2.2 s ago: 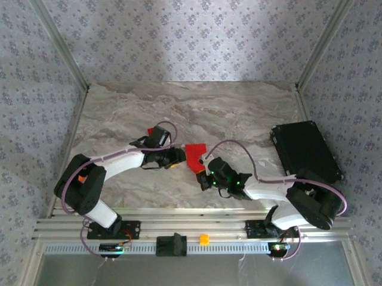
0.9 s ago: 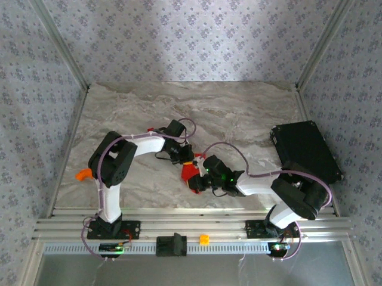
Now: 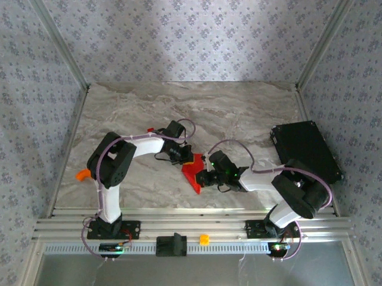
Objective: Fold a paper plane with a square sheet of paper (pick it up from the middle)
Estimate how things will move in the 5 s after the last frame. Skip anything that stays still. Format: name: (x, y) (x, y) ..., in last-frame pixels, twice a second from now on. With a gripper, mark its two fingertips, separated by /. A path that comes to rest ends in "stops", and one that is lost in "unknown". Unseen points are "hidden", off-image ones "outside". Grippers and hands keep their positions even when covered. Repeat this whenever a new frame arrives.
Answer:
robot's left gripper: (192, 162)/(192, 162) (192, 162)/(192, 162) (192, 162)/(192, 162) (192, 162)/(192, 162) (192, 162)/(192, 162) (192, 162)/(192, 162) (192, 162)/(192, 162) (190, 162)/(191, 162) (185, 150)/(188, 149) (183, 165)/(184, 165) (190, 167)/(190, 167)

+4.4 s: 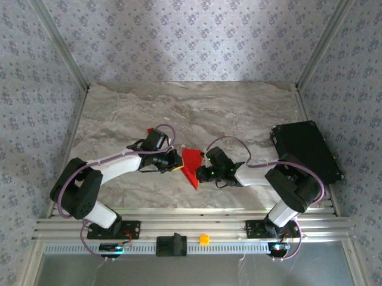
robot's left gripper: (182, 165)/(183, 165) (190, 168)/(190, 167) (186, 173)/(186, 173) (187, 168)/(187, 168) (186, 171)/(187, 171) stops
robot's right gripper: (197, 174)/(197, 174) (197, 174)/(197, 174) (196, 174)/(197, 174) (196, 174)/(196, 174) (196, 174)/(197, 174) (197, 167)/(202, 168) (189, 178)/(190, 178) (194, 184)/(195, 184) (187, 180)/(188, 180) (194, 187)/(195, 187) (196, 187)/(197, 187)

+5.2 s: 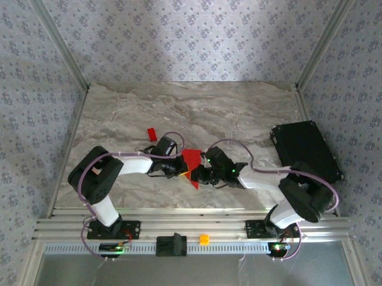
robot's left gripper: (187, 171)/(187, 171) (187, 171)/(187, 171) (186, 170)/(187, 170) (190, 170)/(191, 170) (179, 166)/(179, 166) (183, 162)/(184, 161) (186, 169)/(186, 169) stops
robot's right gripper: (191, 178)/(192, 178) (191, 180)/(192, 180) (192, 181)/(192, 181) (192, 181)/(192, 181) (191, 181)/(191, 181) (191, 180)/(192, 181) (192, 180)/(192, 180) (187, 176)/(187, 176) (197, 185)/(198, 186) (192, 181)/(193, 181) (201, 189)/(202, 189)

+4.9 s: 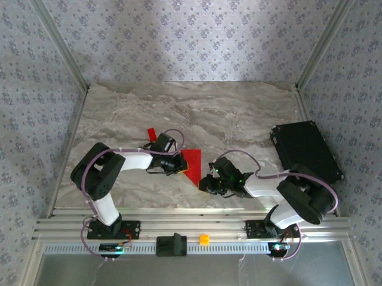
robot's left gripper: (187, 169)/(187, 169) (187, 169)/(187, 169) (186, 168)/(186, 168) (193, 169)/(193, 169) (179, 167)/(179, 167) (176, 162)/(177, 161) (174, 164)/(179, 160) (176, 165)/(181, 161) (176, 165)/(182, 161) (177, 164)/(184, 159) (183, 163)/(188, 159)
robot's right gripper: (199, 187)/(200, 188) (201, 178)/(201, 178) (195, 179)/(195, 179) (196, 179)/(196, 179) (197, 179)/(198, 179) (199, 176)/(201, 175) (215, 168)/(221, 170) (200, 170)/(205, 171) (201, 169)/(202, 169) (202, 168)/(203, 168) (204, 169)/(205, 169)

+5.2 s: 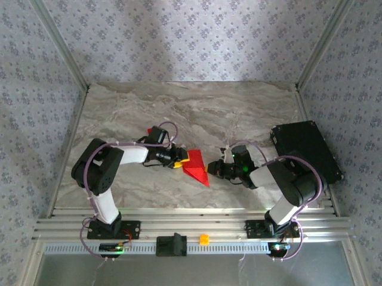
robot's right gripper: (205, 169)/(206, 169) (206, 169)/(207, 170) (206, 167)/(207, 169) (213, 163)/(218, 165) (201, 175)/(206, 173) (200, 180)/(204, 175) (198, 180)/(203, 176) (200, 178)/(202, 177) stops

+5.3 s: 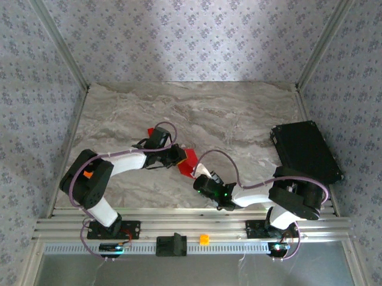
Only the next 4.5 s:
robot's left gripper: (185, 158)/(186, 157) (178, 160)/(186, 154) (173, 157)/(181, 150) (172, 158)/(180, 153) (179, 159)/(179, 158) (182, 161)/(183, 161) stops
robot's right gripper: (203, 176)/(203, 176) (202, 174)/(202, 174) (200, 174)/(200, 174) (195, 175)/(195, 175) (193, 175)/(193, 175) stops

